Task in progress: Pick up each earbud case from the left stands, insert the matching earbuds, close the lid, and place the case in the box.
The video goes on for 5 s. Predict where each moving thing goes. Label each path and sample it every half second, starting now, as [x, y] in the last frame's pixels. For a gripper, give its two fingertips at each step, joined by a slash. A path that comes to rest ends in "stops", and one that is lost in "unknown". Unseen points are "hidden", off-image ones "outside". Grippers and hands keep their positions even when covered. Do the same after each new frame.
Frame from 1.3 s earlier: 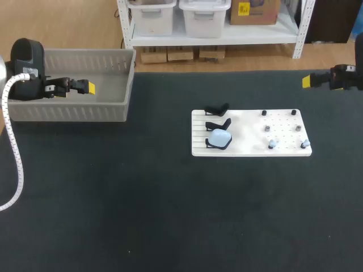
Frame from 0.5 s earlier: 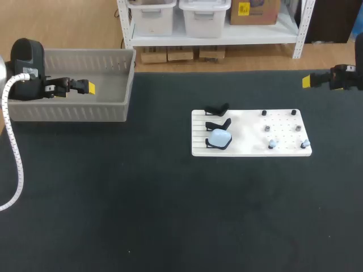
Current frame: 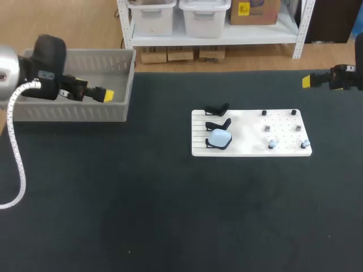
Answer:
robot's left gripper: [88, 86]/[111, 96] [127, 83]/[140, 106] [137, 81]/[145, 103] [165, 103]/[171, 127] [190, 111]/[192, 136] [206, 119]/[206, 143] [204, 119]/[204, 144] [208, 125]/[208, 150] [211, 126]/[211, 147] [215, 132]/[215, 146] [218, 134]/[218, 146]

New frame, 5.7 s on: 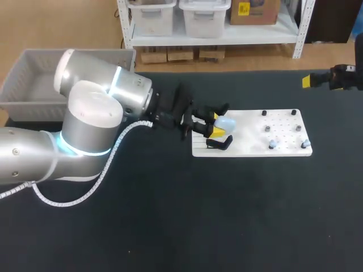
light blue earbud case: [225, 125] [228, 115] [230, 115] [231, 114] stops
robot's left gripper: [224, 126]/[224, 133] [228, 115]/[229, 122] [232, 113]/[233, 121] stops
robot's right gripper: [304, 85]/[330, 86] [304, 85]/[330, 86] [304, 85]/[330, 86] [303, 84]/[329, 85] [282, 105]/[305, 102] [259, 125]/[282, 120] [241, 127]/[263, 122] [238, 125]/[260, 121] [240, 116]/[262, 113] [238, 118]/[260, 114] [235, 124]/[257, 120]

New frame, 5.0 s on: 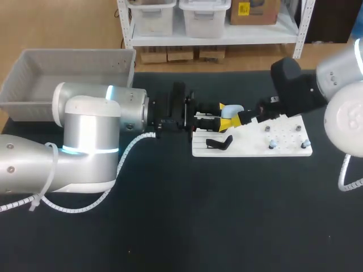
robot's right gripper: [235, 124]/[257, 120] [239, 116]/[262, 113] [247, 102]/[270, 96] [281, 111]/[308, 103] [294, 130]/[323, 118] [293, 142]/[325, 128] [294, 144]/[328, 130] [294, 144]/[327, 132] [302, 144]/[316, 139] [302, 145]/[315, 140] [302, 146]/[313, 141]

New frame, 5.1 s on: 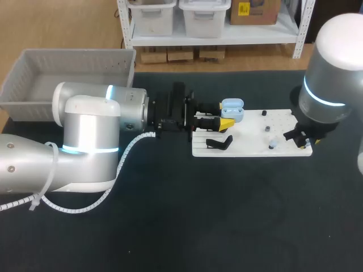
light blue earbud: [306, 143] [307, 143] [315, 136] [307, 122] [295, 115] [282, 107] [265, 103] [261, 104] [255, 105] [249, 105] [243, 104]
robot's right gripper: [302, 146]/[312, 142] [305, 144]/[310, 142] [312, 137]/[318, 134] [303, 123]/[309, 121] [303, 124]/[310, 122] [285, 110]/[292, 109] [263, 104]/[270, 103] [258, 107]/[265, 107] [248, 103]/[255, 103] [244, 106]/[251, 106] [241, 103]/[248, 104]

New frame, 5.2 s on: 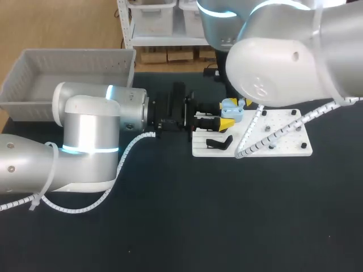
light blue earbud: [241, 104] [241, 105] [240, 108] [239, 110] stops
robot's right gripper: [241, 103]/[248, 104] [241, 104]/[248, 105] [240, 108]/[247, 108] [238, 109]/[245, 110] [239, 108]/[246, 108] [238, 110]/[245, 111] [243, 105]/[254, 106] [270, 110]/[289, 111] [268, 119]/[299, 122] [263, 119]/[303, 122] [263, 119]/[300, 120]

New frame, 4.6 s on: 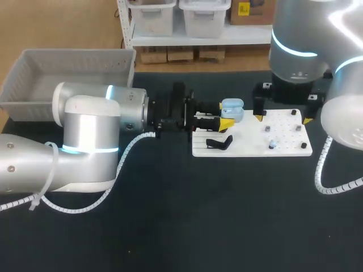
light blue earbud: [273, 144] [273, 144] [273, 144] [273, 144] [273, 144] [273, 144] [273, 144] [273, 144] [274, 140] [277, 123] [271, 104]
robot's right gripper: [263, 119]/[303, 121] [265, 120]/[302, 121] [269, 131]/[297, 132] [274, 137]/[289, 138] [270, 140]/[284, 142] [270, 144]/[282, 146] [269, 144]/[279, 146] [270, 145]/[277, 146] [271, 142]/[277, 143] [273, 121]/[280, 121] [264, 102]/[270, 101]

